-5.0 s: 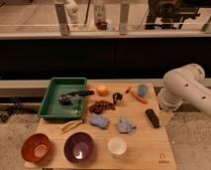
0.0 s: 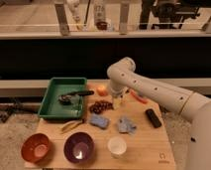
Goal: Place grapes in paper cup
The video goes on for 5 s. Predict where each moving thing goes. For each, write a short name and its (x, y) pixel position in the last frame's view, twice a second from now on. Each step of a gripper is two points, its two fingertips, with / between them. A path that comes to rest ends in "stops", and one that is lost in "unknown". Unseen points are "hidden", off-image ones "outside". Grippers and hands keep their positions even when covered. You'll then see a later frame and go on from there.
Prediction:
robot's right gripper: (115, 106)/(106, 88) (112, 105)/(103, 87) (110, 104)/(102, 87) (110, 105)/(101, 87) (108, 105)/(101, 88) (108, 106)/(100, 90) (107, 107)/(100, 91) (106, 108)/(100, 92) (105, 108)/(99, 94) (103, 105)/(100, 98) (102, 101)/(101, 99)

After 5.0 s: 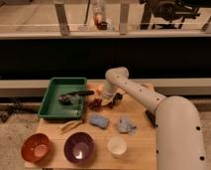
bunch of dark red grapes: (100, 105) (100, 104) (100, 103) (100, 103) (100, 102) (100, 101) (100, 101) (100, 100) (99, 99) stops
robot's right gripper: (102, 101)/(101, 99) (102, 99)/(101, 97) (102, 98)/(101, 96) (102, 96)/(101, 94) (103, 95)/(102, 93) (103, 96)/(102, 93) (104, 95)/(103, 92) (104, 94)/(103, 92) (103, 94)/(102, 90) (102, 92)/(102, 90) (101, 91)/(100, 89)

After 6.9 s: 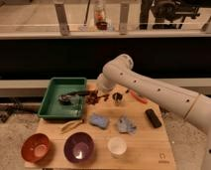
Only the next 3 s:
bunch of dark red grapes: (95, 98) (96, 100) (102, 110) (109, 119) (115, 126) (120, 133) (120, 137)
robot's right gripper: (97, 91)/(97, 89) (99, 93)/(98, 91) (105, 104)/(104, 102) (113, 113)/(111, 111) (121, 118)/(119, 117) (123, 126)/(122, 124) (124, 130)/(122, 128)

